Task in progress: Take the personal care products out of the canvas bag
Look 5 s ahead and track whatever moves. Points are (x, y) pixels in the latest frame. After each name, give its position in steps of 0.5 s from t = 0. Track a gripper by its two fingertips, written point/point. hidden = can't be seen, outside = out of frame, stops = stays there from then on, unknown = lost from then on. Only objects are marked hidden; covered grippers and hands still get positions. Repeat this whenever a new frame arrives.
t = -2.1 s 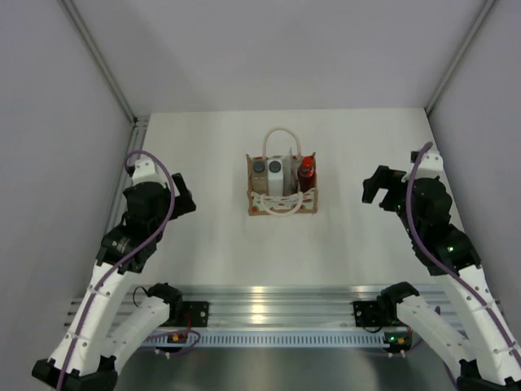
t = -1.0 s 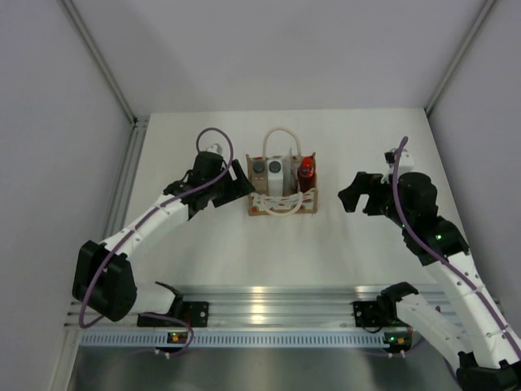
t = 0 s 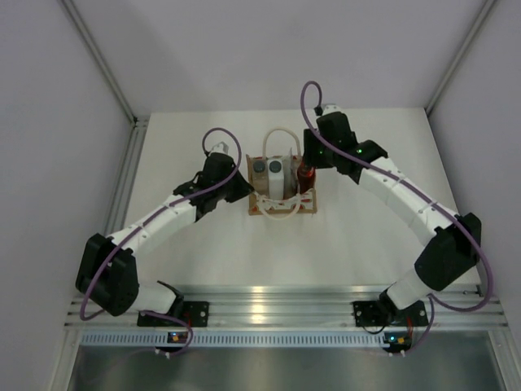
red bottle: (305, 177) (305, 177) (305, 177) (306, 177) (307, 175) (322, 166) (344, 159) (363, 190) stops
right gripper: (308, 165)/(317, 166) (299, 172)/(314, 173) (296, 177)/(311, 177) (297, 178)/(311, 177) (298, 176)/(312, 175) (313, 161)/(329, 162) (338, 148)/(355, 150) (355, 183)/(372, 185) (354, 184)/(370, 187) (354, 168)/(368, 172) (346, 155)/(358, 159)

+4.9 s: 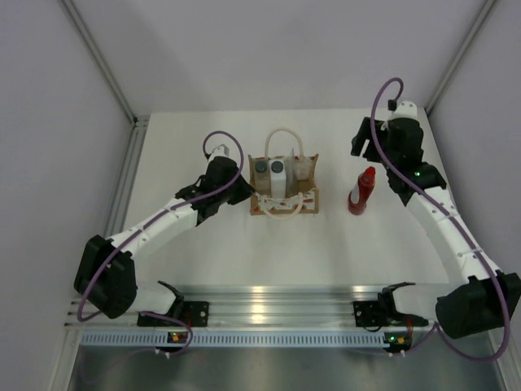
right gripper: (354, 154)/(366, 158) (297, 160)/(308, 162) (289, 167)/(300, 167) (288, 172)/(300, 172) (293, 174)/(304, 174) (293, 175)/(305, 175) (292, 172)/(305, 172) (291, 166)/(304, 166) (292, 170)/(303, 170) (295, 171)/(302, 171) (297, 170)/(303, 170)

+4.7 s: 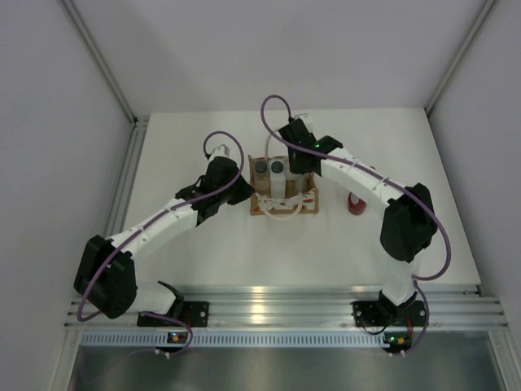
grey-white tube: (300, 177) (301, 175) (308, 164) (342, 178) (347, 199) (345, 208) stops
right gripper: (296, 172)/(302, 172) (298, 169)/(304, 169) (311, 158)/(317, 159) (348, 171)/(353, 174) (351, 190)/(357, 191) (343, 196)/(353, 196) (327, 177)/(342, 177) (295, 168)/(309, 169) (275, 171)/(289, 171) (270, 176)/(284, 174) (271, 178)/(287, 177)

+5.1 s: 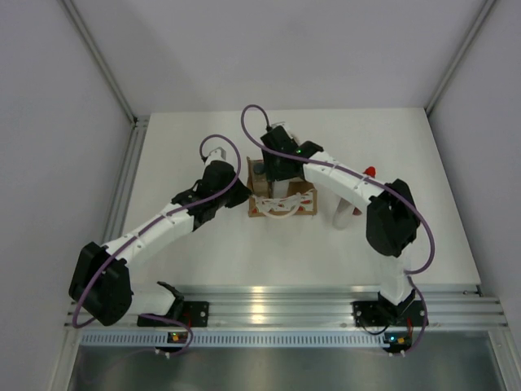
white bottle with dark cap: (281, 182) (283, 182) (294, 175) (313, 169) (323, 209) (321, 231) stops
right gripper: (272, 179)/(287, 178) (274, 179)/(290, 177) (285, 171)/(301, 169) (307, 169)/(324, 168) (320, 210)/(337, 207) (318, 232)/(333, 228) (312, 222)/(329, 218) (290, 184)/(307, 183) (257, 180)/(271, 178) (251, 182)/(266, 179) (253, 183)/(268, 180)

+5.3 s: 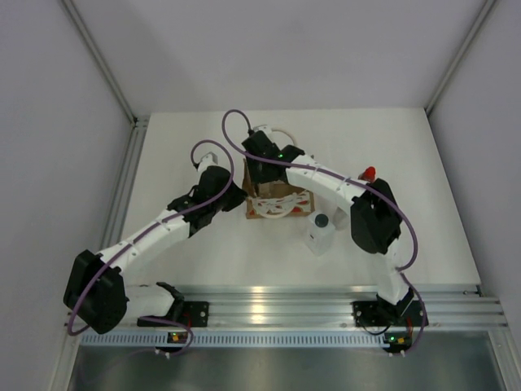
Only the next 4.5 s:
clear bottle with dark cap: (264, 182) (269, 178) (276, 166) (303, 147) (322, 153) (323, 170) (321, 174) stops
left gripper: (248, 195)/(247, 197) (247, 195)/(245, 198) (246, 196)/(244, 198) (244, 196)/(243, 199) (244, 196)/(243, 199) (244, 196)/(243, 199) (238, 178)/(233, 187) (225, 155)/(214, 169) (187, 164)/(173, 177) (157, 190)/(142, 203)
right gripper: (255, 183)/(270, 180) (261, 178)/(276, 175) (269, 166)/(285, 163) (300, 147)/(317, 145) (317, 149)/(334, 147) (316, 164)/(332, 161) (318, 159)/(335, 157) (336, 160)/(353, 161) (368, 194)/(386, 198) (384, 219)/(400, 224)

